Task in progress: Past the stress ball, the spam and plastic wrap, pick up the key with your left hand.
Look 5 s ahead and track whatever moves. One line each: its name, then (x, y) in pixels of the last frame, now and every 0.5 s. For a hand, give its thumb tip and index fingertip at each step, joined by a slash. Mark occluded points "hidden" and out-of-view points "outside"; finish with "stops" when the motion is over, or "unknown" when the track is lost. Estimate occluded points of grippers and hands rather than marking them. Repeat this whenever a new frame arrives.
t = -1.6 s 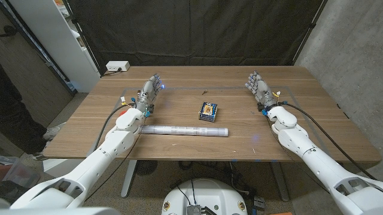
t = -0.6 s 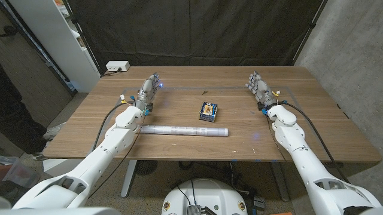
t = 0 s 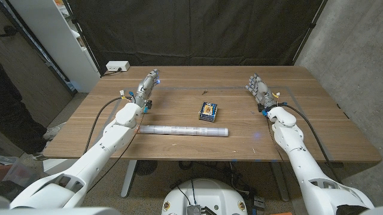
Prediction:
left robot hand: (159, 74)/(157, 70) (161, 70)/(158, 65) (164, 65)/(159, 61) (167, 62)/(161, 57) (170, 58)/(164, 52) (173, 54)/(168, 46) (177, 51)/(172, 41) (183, 48)/(178, 37) (187, 48)/(184, 37) (191, 49)/(189, 37) (195, 51)/(194, 40)
right robot hand: (246, 87)/(251, 78) (246, 87)/(251, 77) (247, 87)/(251, 77) (247, 86)/(251, 77) (248, 84)/(251, 75) (248, 82)/(252, 74) (248, 82)/(252, 73) (249, 80)/(252, 72) stops

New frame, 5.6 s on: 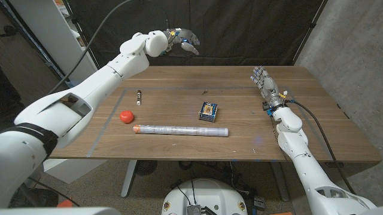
left robot hand: (198, 54)/(199, 44) (201, 57)/(202, 48) (204, 60)/(206, 52) (207, 63)/(209, 56) (208, 65)/(210, 59) (208, 67)/(210, 62) (209, 70)/(211, 65) (209, 73)/(212, 67) (209, 77)/(212, 71) (208, 79)/(211, 74) (207, 81)/(211, 75)

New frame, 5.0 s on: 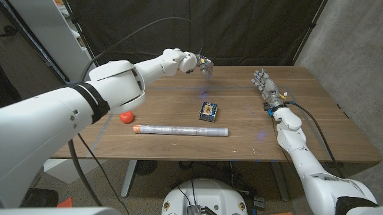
left robot hand: (207, 81)/(211, 75) (206, 82)/(210, 78) (205, 85)/(209, 80) (205, 87)/(208, 83) (205, 89)/(208, 85) (205, 91)/(207, 87) stops

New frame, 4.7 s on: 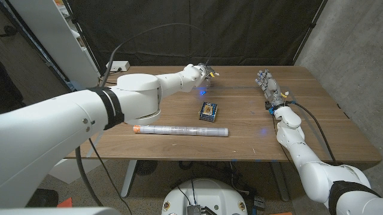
small metal key: (205, 92) (205, 92) (205, 92) (205, 92) (205, 93) (205, 93) (205, 93) (209, 91) (211, 89) (211, 85) (210, 82)
left robot hand: (207, 91)/(209, 88) (206, 91)/(208, 88) (206, 92)/(208, 89) (207, 93)/(208, 90) (207, 93)/(208, 90) (207, 93)/(208, 90) (207, 92)/(209, 90) (209, 89)/(211, 88) (210, 87)/(212, 85) (210, 84)/(212, 82) (209, 80)/(212, 78)

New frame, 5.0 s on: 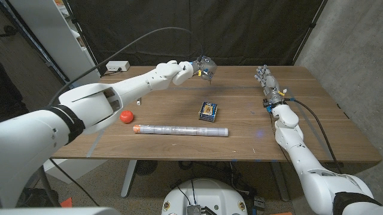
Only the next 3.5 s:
small metal key: (210, 82) (210, 77) (209, 71) (208, 65) (207, 60) (207, 56) (206, 52) (206, 47)
left robot hand: (209, 80)/(212, 78) (209, 75)/(211, 74) (208, 70)/(210, 68) (206, 64)/(209, 62) (205, 59)/(208, 57) (205, 55)/(207, 53) (205, 50)/(207, 49) (204, 46)/(207, 44)

